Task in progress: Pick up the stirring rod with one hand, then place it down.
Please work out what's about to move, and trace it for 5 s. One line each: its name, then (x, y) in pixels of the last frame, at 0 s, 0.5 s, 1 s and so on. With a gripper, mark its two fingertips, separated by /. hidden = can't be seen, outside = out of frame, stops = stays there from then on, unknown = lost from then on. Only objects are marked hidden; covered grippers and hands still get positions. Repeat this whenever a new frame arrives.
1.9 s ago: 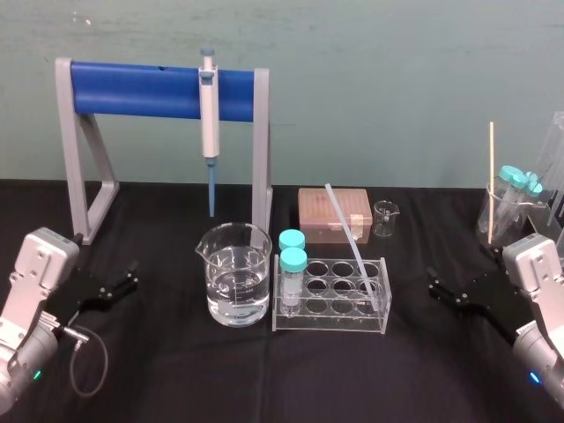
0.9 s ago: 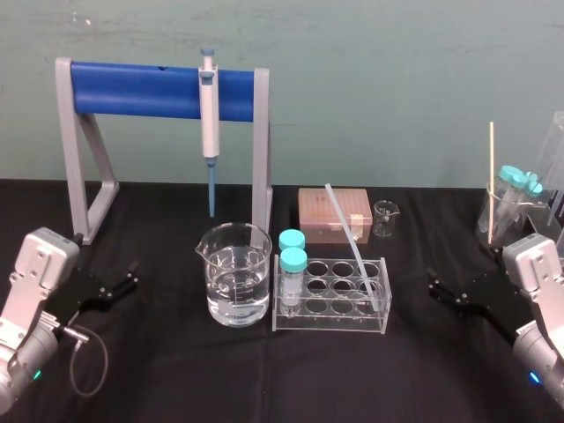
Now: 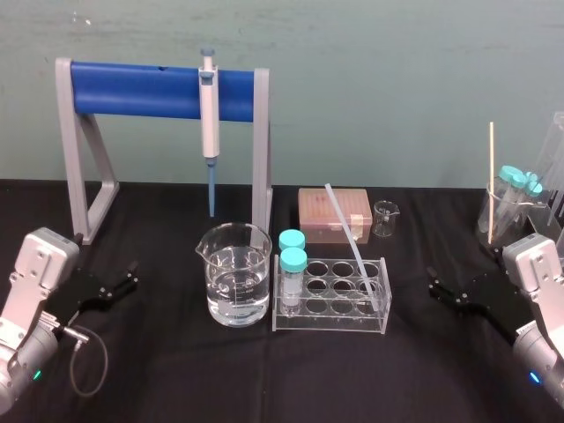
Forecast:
robot's right gripper: (430, 267)/(479, 243) (430, 267)/(479, 243) (430, 256)/(478, 231) (420, 236)/(464, 207) (391, 232)/(429, 201) (368, 230)/(401, 197) (359, 217)/(390, 188) (338, 216)/(367, 187) (325, 219)/(353, 189) (319, 220)/(347, 190) (319, 219)/(347, 190)

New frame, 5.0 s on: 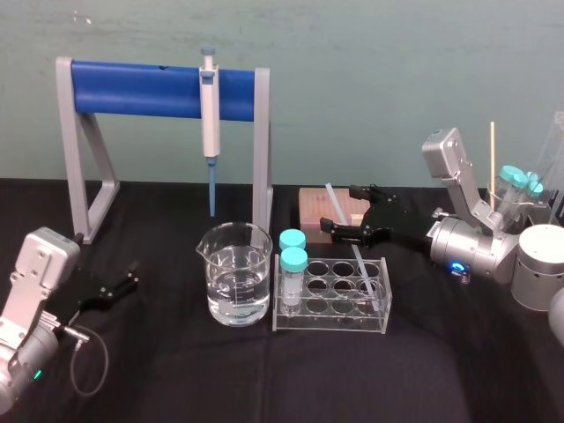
translucent white stirring rod: (354, 247) (354, 247) (357, 246) (359, 243) (361, 230) (365, 199) (366, 183) (370, 188) stops
robot's right gripper: (319, 219)/(347, 190) (322, 215)/(343, 194) (331, 208)/(338, 201) (335, 206)/(337, 204) (338, 194)/(341, 191) (345, 157)/(348, 155) (347, 140)/(351, 137) (357, 149)/(361, 146) stops

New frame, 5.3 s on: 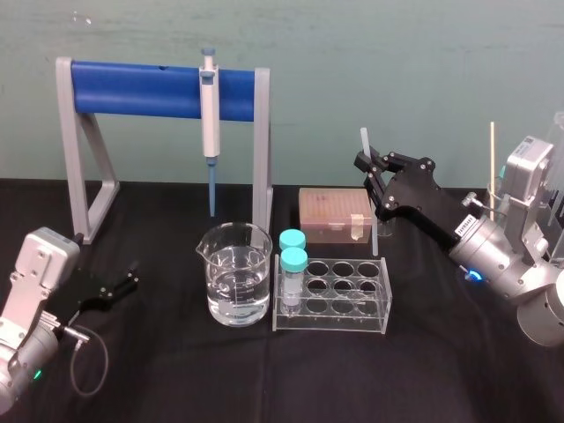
translucent white stirring rod: (372, 191) (372, 191) (372, 191) (372, 191) (371, 193) (370, 200) (369, 210) (365, 221) (362, 232) (361, 239) (359, 240)
robot's right gripper: (358, 153)/(361, 150) (358, 153)/(361, 149) (358, 153)/(361, 150) (358, 153)/(361, 150) (358, 153)/(361, 150) (354, 163)/(358, 160) (354, 173)/(358, 170) (349, 186)/(352, 182) (345, 197)/(348, 194) (343, 204)/(346, 201) (343, 204)/(347, 200)

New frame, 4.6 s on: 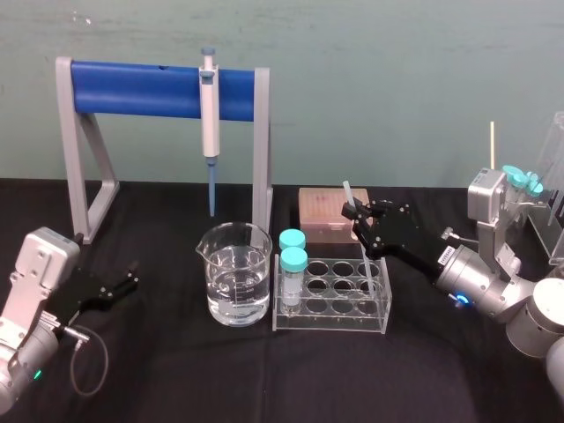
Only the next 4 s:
translucent white stirring rod: (361, 240) (359, 240) (355, 244) (351, 248) stops
robot's right gripper: (343, 204)/(346, 201) (340, 205)/(347, 198) (332, 211)/(352, 190) (328, 217)/(358, 185) (332, 193)/(368, 156) (381, 178)/(425, 156) (385, 200)/(426, 190) stops

